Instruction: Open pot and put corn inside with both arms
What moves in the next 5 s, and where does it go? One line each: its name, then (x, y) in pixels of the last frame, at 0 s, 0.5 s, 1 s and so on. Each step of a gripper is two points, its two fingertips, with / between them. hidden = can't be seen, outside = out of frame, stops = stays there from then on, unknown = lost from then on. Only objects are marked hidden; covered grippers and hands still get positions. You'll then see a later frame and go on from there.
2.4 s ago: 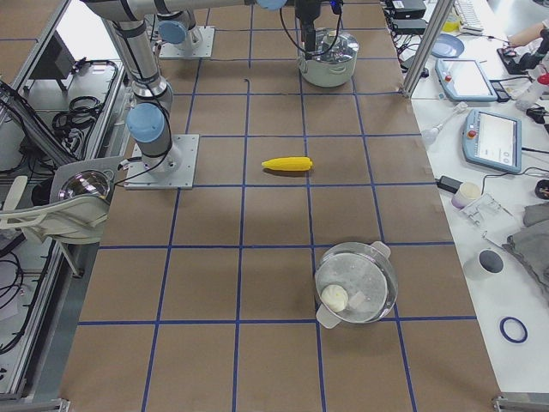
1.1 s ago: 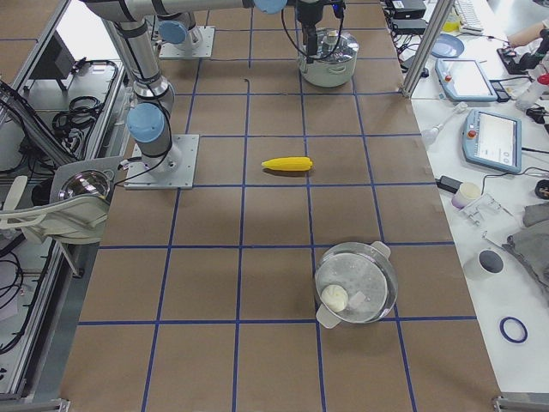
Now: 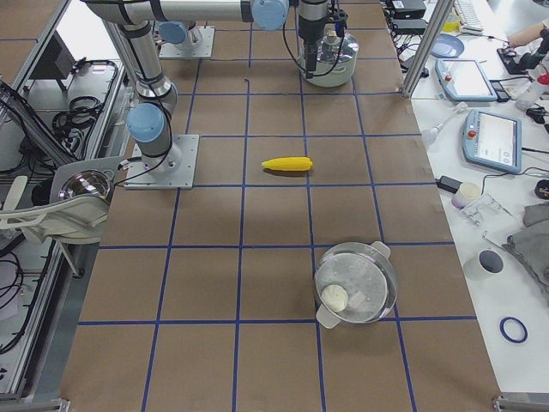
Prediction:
yellow corn cob: (287, 164) (287, 164) (287, 164) (287, 164) (287, 164) (287, 164) (287, 164) (287, 164) (287, 164) (290, 161) (307, 123)
glass pot lid: (330, 45) (330, 45) (330, 45) (330, 45) (330, 45) (330, 45) (330, 45) (335, 37) (337, 15) (327, 4) hidden
left gripper: (309, 78)/(309, 71) (308, 72)/(308, 65) (309, 72)/(309, 65) (311, 77)/(311, 70) (310, 117)/(309, 108) (306, 158)/(306, 149) (301, 169)/(301, 160) (299, 173)/(299, 163) (298, 173)/(298, 164) (301, 170)/(301, 161) (318, 133)/(318, 124)
right gripper: outside outside outside outside outside (337, 38)/(336, 31) (335, 42)/(335, 35) (338, 32)/(338, 26) (341, 8)/(340, 3) outside outside

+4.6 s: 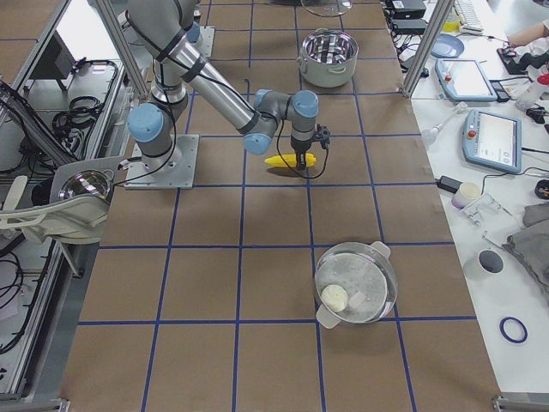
yellow corn cob: (291, 161) (310, 117) (329, 73) (336, 45) (335, 41) (334, 37) (332, 44) (330, 53) stops
glass pot lid: (326, 3) hidden hidden (301, 31) stops
left gripper: (301, 169)/(301, 161) (321, 127)/(321, 118) (341, 85)/(341, 76) (346, 56)/(345, 48) (345, 52)/(344, 44) (343, 47)/(342, 40) (342, 48)/(342, 41) (342, 50)/(341, 43) (337, 59)/(337, 51) (330, 73)/(330, 65) (321, 79)/(321, 71)

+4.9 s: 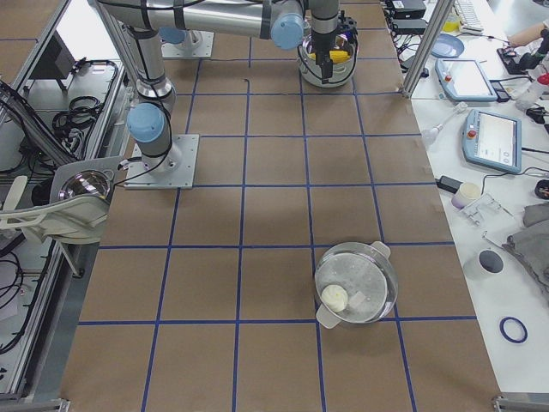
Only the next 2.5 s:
left gripper: (325, 83)/(325, 75) (310, 68)/(310, 62) (305, 65)/(305, 59) stops

